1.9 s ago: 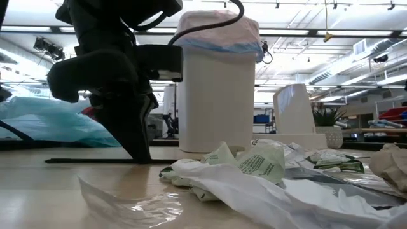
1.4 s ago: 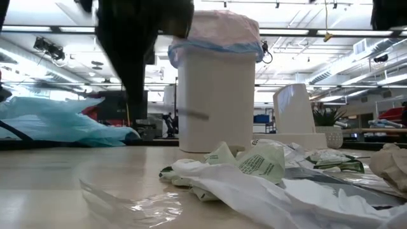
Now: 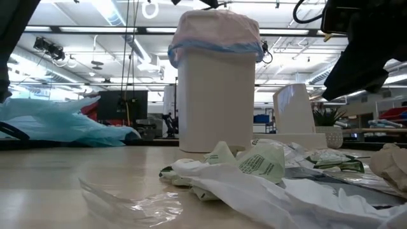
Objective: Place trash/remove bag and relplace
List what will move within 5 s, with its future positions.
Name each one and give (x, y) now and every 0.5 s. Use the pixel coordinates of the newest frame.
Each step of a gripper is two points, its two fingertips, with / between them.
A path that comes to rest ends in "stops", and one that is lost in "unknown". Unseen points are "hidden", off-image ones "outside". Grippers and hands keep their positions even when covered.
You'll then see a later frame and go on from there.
long white tissue: (286, 198) (286, 198) (286, 198) (286, 198) (286, 198) (286, 198) (286, 198) (282, 189) (275, 188) (273, 192) (273, 192)
crumpled brown paper: (392, 167) (392, 167) (392, 167) (392, 167) (392, 167) (392, 167) (392, 167) (389, 148) (361, 122) (345, 148) (343, 156)
pale green printed wrapper: (238, 169) (238, 169) (238, 169) (238, 169) (238, 169) (238, 169) (238, 169) (242, 167) (219, 159) (204, 163) (202, 164)
small crumpled white paper: (286, 155) (286, 155) (286, 155) (286, 155) (286, 155) (286, 155) (286, 155) (290, 155) (293, 151) (283, 80) hidden
dark green wrapper scrap: (175, 175) (175, 175) (175, 175) (175, 175) (175, 175) (175, 175) (175, 175) hidden (167, 156) (157, 158) (155, 158)
flat grey wrapper: (340, 186) (340, 186) (340, 186) (340, 186) (340, 186) (340, 186) (340, 186) (340, 175) (304, 160) (267, 170) (261, 173)
green and white snack wrapper: (336, 162) (336, 162) (336, 162) (336, 162) (336, 162) (336, 162) (336, 162) hidden (348, 162) hidden hidden
clear plastic film: (129, 205) (129, 205) (129, 205) (129, 205) (129, 205) (129, 205) (129, 205) (129, 205) (125, 208) (121, 210) (121, 211)
robot's left gripper: (215, 6)/(216, 5) (207, 16)/(213, 12) outside (180, 20)/(179, 13) (163, 81)/(162, 74) (119, 92)/(112, 81) (91, 81)/(84, 75) (55, 95)/(43, 90) (61, 61)/(51, 55) (75, 45)/(67, 39) (76, 42)/(69, 36)
robot's right gripper: (327, 89)/(325, 97) (328, 89)/(326, 98) (351, 88)/(345, 97) (350, 83)/(344, 94) (369, 65)/(349, 88) (331, 26)/(310, 57) (293, 85)/(278, 97) (269, 164)/(257, 157) (278, 183)/(276, 180) (260, 104)/(260, 104) outside

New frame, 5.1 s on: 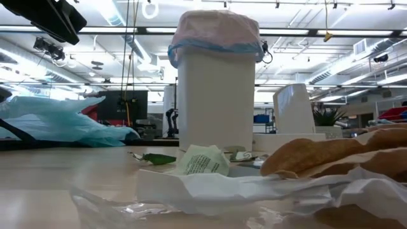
pale green wrapper scrap: (237, 154) (237, 154) (237, 154) (237, 154) (237, 154) (237, 154) (237, 154) (237, 154) (237, 154) (229, 133) (209, 80)
robot's left gripper: (76, 42)/(69, 36) (80, 35)/(73, 28) (80, 35)/(74, 27) (80, 35)/(74, 27) (83, 36)/(76, 28) (85, 35)/(79, 28) (85, 34)/(80, 25) (87, 35)/(83, 27) (87, 45)/(84, 38) (89, 52)/(86, 45) (89, 52)/(85, 46)
robot's right gripper: outside (210, 3)/(210, 4) (210, 14)/(216, 20) (230, 0)/(235, 12) (284, 2)/(289, 13) (278, 51)/(278, 56) (250, 94)/(250, 98) (245, 124)/(244, 126) (245, 143)/(237, 138) (238, 175)/(237, 168) (226, 156)/(227, 157)

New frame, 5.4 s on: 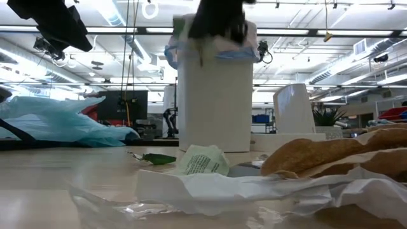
dark green wrapper scrap: (155, 158) (155, 158) (155, 158) (155, 158) (155, 158) (155, 158) (185, 136) hidden hidden hidden hidden
robot's left gripper: (90, 49)/(85, 43) (90, 49)/(85, 42) (86, 49)/(81, 42) (95, 45)/(87, 37) (99, 100)/(75, 98) (128, 141)/(109, 148) (171, 164)/(168, 166) (241, 21)/(242, 20) outside outside (218, 11)/(223, 6)
robot's right gripper: (195, 46)/(195, 47) outside (215, 20)/(220, 23) outside outside outside outside outside outside outside outside

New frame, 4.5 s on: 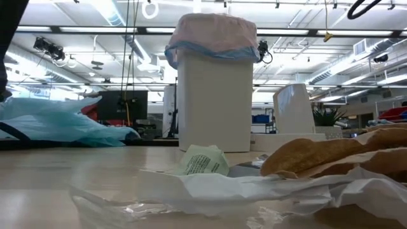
long white tissue: (273, 192) (273, 192) (273, 192) (273, 192) (273, 192) (273, 192) (266, 163) (266, 78) (267, 19) hidden hidden
crumpled brown paper: (343, 156) (343, 156) (343, 156) (343, 156) (343, 156) (343, 156) (346, 154) (322, 70) (304, 8) hidden hidden
pale green printed wrapper: (202, 164) (202, 164) (202, 164) (202, 164) (202, 164) (202, 164) (184, 165) (181, 168) stops
flat grey wrapper: (261, 173) (261, 173) (261, 173) (261, 173) (261, 173) (261, 173) (245, 173) hidden hidden (230, 150) (228, 153)
robot's left gripper: outside (218, 11)/(223, 6) outside outside (351, 6)/outside (334, 74)/(385, 30) (310, 184)/(339, 192) (272, 12)/(272, 11) outside outside (201, 16)/(203, 15)

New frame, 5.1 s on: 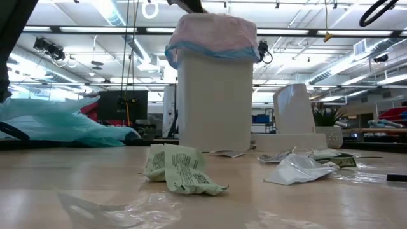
grey and white torn wrapper: (279, 157) (279, 157) (279, 157) (279, 157) (279, 157) (279, 157) (279, 157) (279, 157) (279, 157) (271, 157) (245, 158)
translucent white sheet: (324, 155) (324, 155) (324, 155) (324, 155) (324, 155) (324, 155) (324, 155) (324, 155) (320, 154) (320, 137) (299, 44)
robot's left gripper: (198, 20)/(201, 18) (201, 17)/(204, 15) outside outside (103, 76)/(100, 63) (69, 92)/(64, 74) (83, 95)/(80, 81) (85, 93)/(83, 78) (90, 90)/(88, 73) (112, 91)/(114, 76) (131, 86)/(134, 72)
robot's right gripper: outside outside (365, 151)/(361, 158) (305, 110)/(302, 115) (320, 111)/(318, 110) (317, 112)/(316, 111) (304, 107)/(314, 116) (307, 145)/(321, 149) (302, 162)/(313, 162) (313, 143)/(313, 143) (285, 49)/(285, 49)

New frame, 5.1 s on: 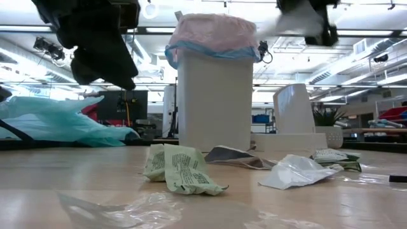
flat grey wrapper: (228, 153) (228, 153) (228, 153) (228, 153) (228, 153) (228, 153) (228, 153) (228, 153) (228, 153) (243, 154) (274, 158)
green and white snack wrapper: (336, 160) (336, 160) (336, 160) (336, 160) (336, 160) (336, 160) (336, 160) (336, 160) (336, 160) (336, 160) (350, 161)
robot's left gripper: (134, 88)/(136, 75) (141, 103)/(141, 94) (148, 107)/(148, 100) (137, 116)/(137, 111) (140, 114)/(139, 108) (140, 114)/(140, 108) (176, 101)/(178, 91) (223, 99)/(222, 96) (244, 133)/(252, 135) (238, 162)/(250, 162) (251, 174)/(251, 174)
robot's right gripper: (277, 32)/(277, 32) outside (217, 41)/(217, 41) (211, 50)/(211, 50) (221, 25)/(226, 32) (272, 13)/(278, 21) (320, 26)/(327, 35) (343, 53)/(351, 63) (367, 55)/(373, 66) (389, 48)/(389, 60) (399, 43)/(396, 55)

